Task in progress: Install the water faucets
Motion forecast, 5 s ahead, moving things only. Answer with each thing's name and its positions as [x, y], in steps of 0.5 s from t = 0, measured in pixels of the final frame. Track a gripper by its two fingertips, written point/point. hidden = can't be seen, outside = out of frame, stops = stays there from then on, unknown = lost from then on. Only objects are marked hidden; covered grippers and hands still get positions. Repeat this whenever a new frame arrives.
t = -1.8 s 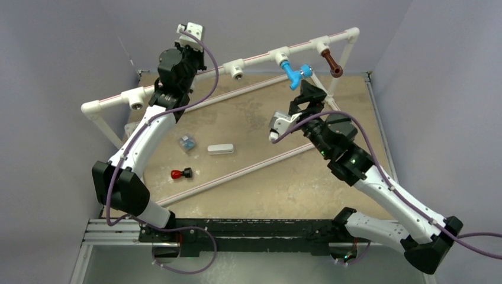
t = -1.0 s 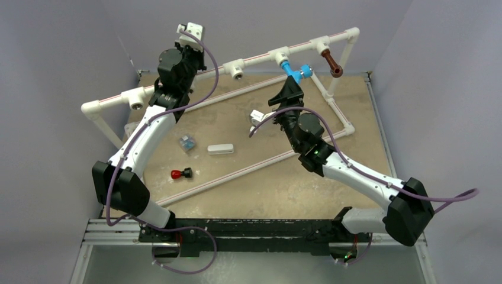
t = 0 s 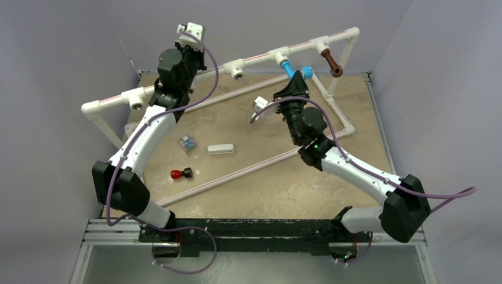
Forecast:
robot's right gripper: [296, 74]/[297, 71] [293, 76]/[297, 72] [286, 76]/[292, 76] [287, 75]/[290, 77] [293, 72]/[305, 80] [302, 81]/[327, 79] [295, 104]/[312, 86] [305, 94]/[311, 79] [294, 85]/[296, 71] [291, 80]/[292, 73] [291, 76]/[294, 72]

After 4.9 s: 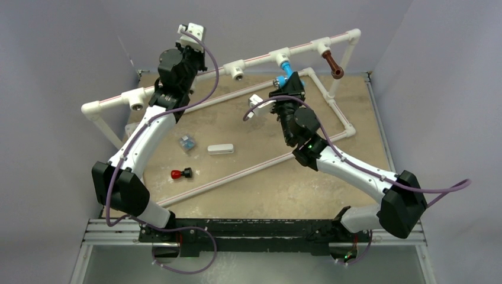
robot's right gripper: [292, 76]/[293, 73] [290, 75]/[296, 72] [288, 72]/[293, 72] [289, 73]/[290, 76] [292, 75]/[297, 84] [299, 83]/[319, 85] [299, 89]/[323, 73] [294, 100]/[308, 82] [294, 85]/[302, 72] [294, 77]/[297, 73] [295, 76]/[298, 73]

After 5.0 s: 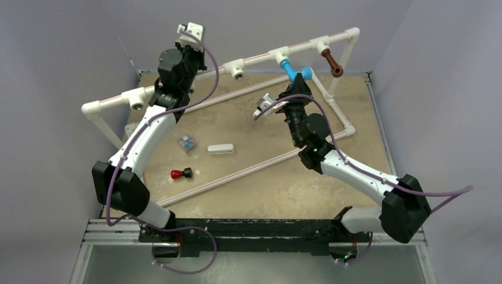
blue faucet: [296, 75] [293, 76] [286, 77] [278, 77] stops
white pipe frame: [224, 115] [224, 115] [218, 115] [213, 116] stops
brown faucet: [332, 63] [332, 62] [327, 62] [322, 62] stops
robot's right gripper: [295, 76]/[298, 73] [289, 77]/[295, 75] [282, 77]/[287, 78] [276, 77]/[277, 80] [278, 81]/[280, 89] [288, 92]/[303, 95] [295, 92]/[316, 77] [288, 93]/[295, 75] [284, 86]/[284, 72] [279, 85]/[278, 74] [279, 80]/[278, 77]

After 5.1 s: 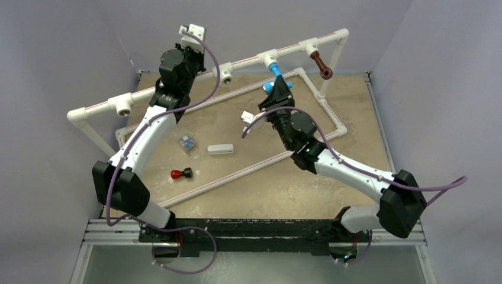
robot's right gripper: [279, 80]/[278, 76] [277, 82]/[280, 76] [288, 62]/[288, 62] [289, 60]/[291, 61] [281, 74]/[301, 63] [276, 96]/[284, 79] [278, 85]/[280, 72] [275, 77]/[276, 70] [274, 77]/[276, 70] [273, 79]/[276, 70] [272, 94]/[288, 75]

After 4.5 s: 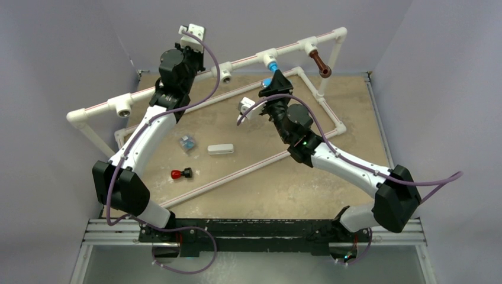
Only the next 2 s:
robot's left gripper: [199, 45]/[201, 45] [199, 45]/[201, 46] [198, 45]/[201, 45] [201, 26]/[204, 27] [188, 70]/[206, 79]
robot's right gripper: [273, 79]/[277, 70] [272, 95]/[289, 76] [277, 111]/[303, 94] [266, 142]/[286, 133] [278, 138]/[299, 137]

